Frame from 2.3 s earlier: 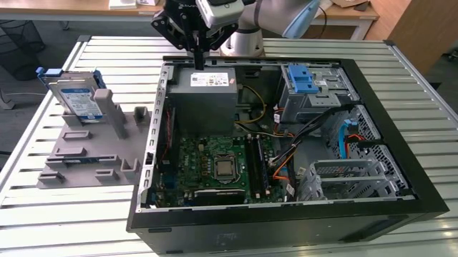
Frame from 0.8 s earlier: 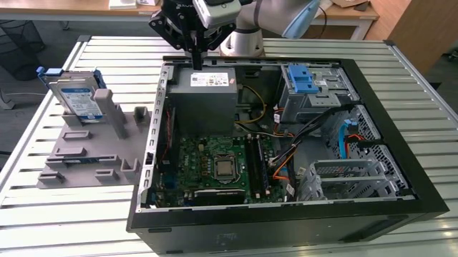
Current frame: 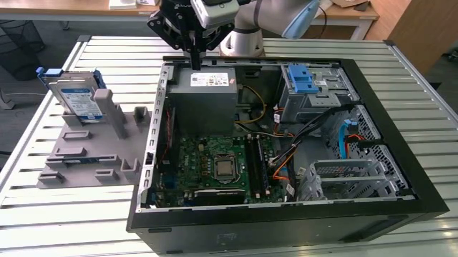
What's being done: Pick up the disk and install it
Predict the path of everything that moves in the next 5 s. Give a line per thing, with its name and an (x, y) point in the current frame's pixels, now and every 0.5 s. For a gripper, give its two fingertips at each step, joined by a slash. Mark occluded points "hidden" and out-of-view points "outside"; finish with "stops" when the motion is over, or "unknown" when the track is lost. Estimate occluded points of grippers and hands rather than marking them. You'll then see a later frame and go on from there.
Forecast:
gripper: (198, 68)/(197, 68) (197, 68)/(196, 68) (196, 68)/(195, 68) (194, 68)/(193, 68) (193, 69)/(193, 69) (193, 69)/(193, 69) (192, 69)/(191, 69) (189, 69)/(189, 69) (188, 69)/(188, 69) stops

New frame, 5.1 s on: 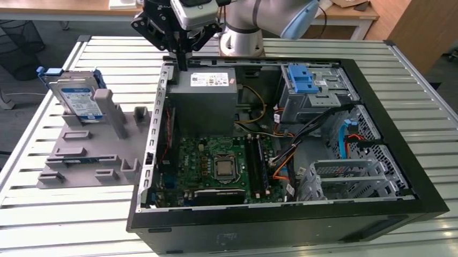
gripper: (185, 69)/(185, 69) (184, 69)/(184, 69) (183, 69)/(183, 69) (182, 69)/(181, 69) (180, 69)/(180, 69) (179, 69)/(179, 69) (178, 69)/(178, 69) (177, 69)/(177, 69) (176, 69)/(176, 69) stops

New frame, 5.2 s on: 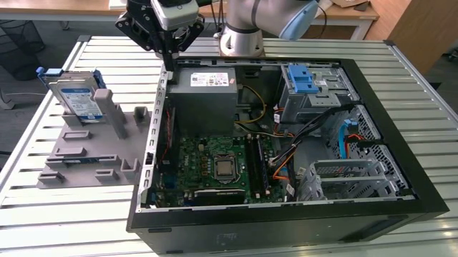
gripper: (173, 69)/(172, 69) (172, 69)/(171, 69) (170, 69)/(170, 69) (169, 69)/(168, 69) (167, 70)/(167, 69) (166, 70)/(166, 70) (165, 70)/(164, 70) (164, 70)/(163, 70) (162, 70)/(162, 70) stops

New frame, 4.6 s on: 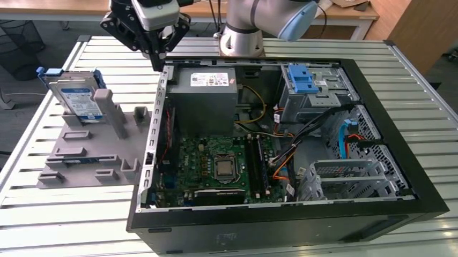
gripper: (161, 70)/(160, 70) (159, 70)/(159, 70) (158, 70)/(158, 70) (156, 70)/(156, 70) (155, 70)/(154, 70) (153, 70)/(153, 70) (152, 70)/(151, 70) (150, 70)/(150, 70) (149, 70)/(148, 70) stops

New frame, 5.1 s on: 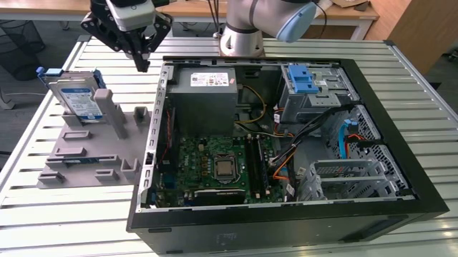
gripper: (145, 70)/(145, 70) (144, 70)/(143, 70) (141, 70)/(141, 70) (139, 70)/(139, 70) (137, 70)/(137, 70) (135, 70)/(134, 70) stops

